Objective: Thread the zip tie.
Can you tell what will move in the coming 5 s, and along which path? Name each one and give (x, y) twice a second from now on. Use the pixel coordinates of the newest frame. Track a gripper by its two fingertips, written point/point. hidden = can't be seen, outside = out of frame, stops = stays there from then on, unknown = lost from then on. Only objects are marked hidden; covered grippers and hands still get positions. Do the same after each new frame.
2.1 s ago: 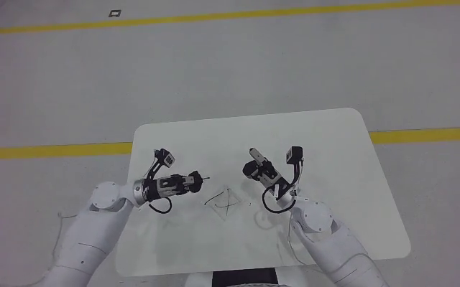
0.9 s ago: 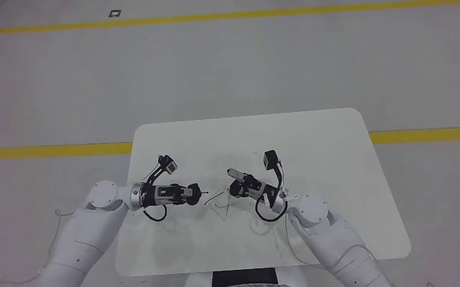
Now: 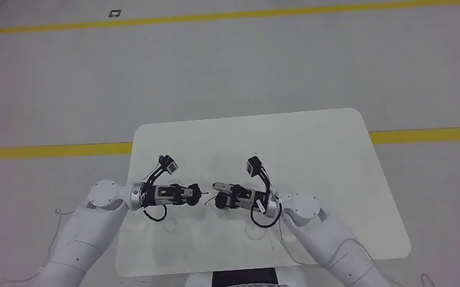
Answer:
robot's left gripper: (201, 193)/(201, 193) (201, 193)/(201, 193) (201, 193)/(201, 193) (201, 193)/(201, 193) (202, 196)/(199, 190) (202, 196)/(199, 190) (201, 198)/(195, 188) (199, 199)/(193, 186) (200, 198)/(193, 185) (204, 196)/(200, 187) (205, 195)/(203, 189)
robot's right gripper: (216, 184)/(218, 200) (210, 191)/(210, 195) (207, 192)/(207, 193) stops

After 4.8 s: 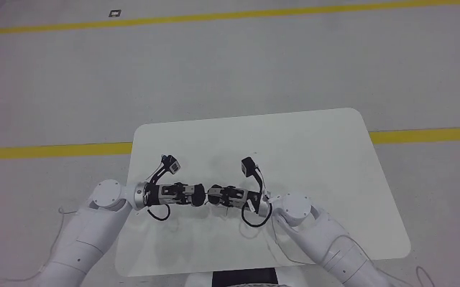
black zip tie: (195, 194) (195, 194) (193, 194) (192, 194) (192, 194) (192, 194) (191, 194) (191, 194) (189, 193) (187, 192) (183, 190)
robot's left gripper: (205, 196)/(202, 188) (205, 194)/(204, 189) (205, 193)/(204, 190) (205, 192)/(205, 192) (205, 192)/(205, 192) (205, 192)/(205, 192) (204, 192)/(204, 192) (204, 192)/(204, 192) (200, 191)/(200, 190) (199, 190)/(199, 190) (189, 184)/(189, 184)
robot's right gripper: (208, 192)/(208, 192) (208, 191)/(208, 192) (207, 192)/(207, 192) (205, 194)/(205, 194) (205, 193)/(205, 193) (205, 194)/(205, 194) (205, 193)/(205, 193) (207, 192)/(207, 192) (209, 187)/(210, 192) (213, 181)/(216, 199) (213, 181)/(216, 199)

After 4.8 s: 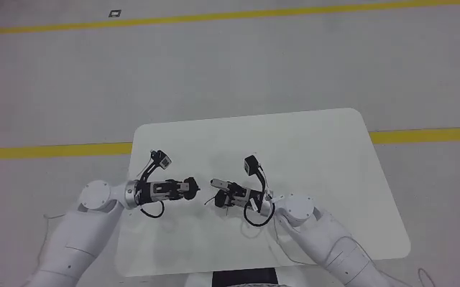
black zip tie: (186, 190) (179, 189) (172, 187) stops
robot's left gripper: (198, 187)/(198, 187) (183, 183)/(183, 183) stops
robot's right gripper: (213, 181)/(216, 199) (212, 181)/(216, 198) (200, 198)/(226, 199) (198, 208)/(228, 203) (196, 207)/(229, 200) (200, 203)/(234, 196) (200, 208)/(236, 200) (202, 209)/(232, 197) (202, 212)/(236, 192) (207, 217)/(238, 191) (209, 216)/(237, 189)

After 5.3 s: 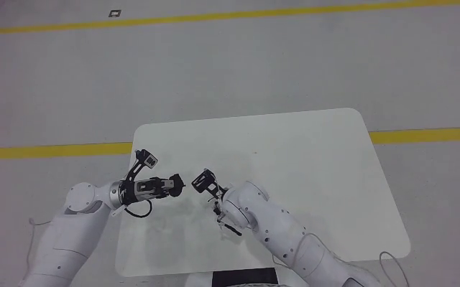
robot's right gripper: (214, 209)/(229, 195) (222, 209)/(230, 200) (223, 212)/(233, 201) (223, 210)/(230, 202) (227, 205)/(227, 205) (219, 209)/(230, 197) (222, 208)/(233, 197) (226, 202)/(226, 202) (227, 205)/(234, 199) (229, 204)/(236, 198) (231, 202)/(231, 201)

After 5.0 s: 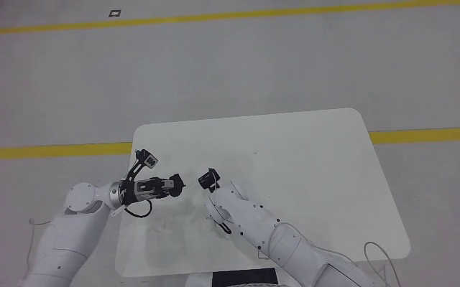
black zip tie: (172, 187) (172, 187) (172, 187) (172, 187) (172, 187) (172, 187) (174, 185) (183, 178) (191, 177) (199, 176) (199, 176)
black zip tie: hidden hidden hidden hidden (219, 187) (217, 181) (216, 174) (218, 167) stops
robot's left gripper: (183, 183)/(183, 183) (183, 183)/(183, 183) (183, 183)/(183, 183) (183, 183)/(183, 183) (183, 183)/(183, 183) (183, 183)/(183, 183) (184, 183)/(183, 183) (196, 173)/(195, 173) (200, 172)/(200, 172) (209, 170)/(209, 170) (209, 170)/(209, 170)
robot's right gripper: (231, 202)/(232, 202) (230, 199)/(230, 199) (233, 197)/(233, 197) (223, 192)/(223, 192) (220, 191)/(221, 191) (219, 176)/(219, 176) (215, 177)/(215, 177) (219, 167)/(219, 167) (215, 166)/(216, 166) (215, 166)/(216, 166) (220, 162)/(220, 162)

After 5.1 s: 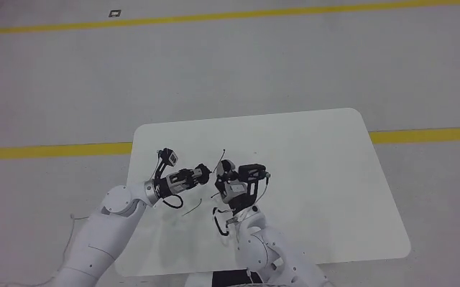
black zip tie: (218, 163) (217, 163) (216, 162) (216, 163) (216, 164) (215, 164) (214, 165) (213, 167) (212, 170) (209, 172) (205, 172)
robot's right gripper: (219, 162)/(219, 162) (217, 162)/(218, 162) (217, 161)/(217, 161) (216, 161)/(217, 161) (217, 162)/(217, 162) (215, 164)/(216, 164) (215, 165)/(215, 165) (214, 166)/(214, 166) (213, 166)/(218, 165) (201, 174)/(236, 170) (202, 176)/(233, 174)

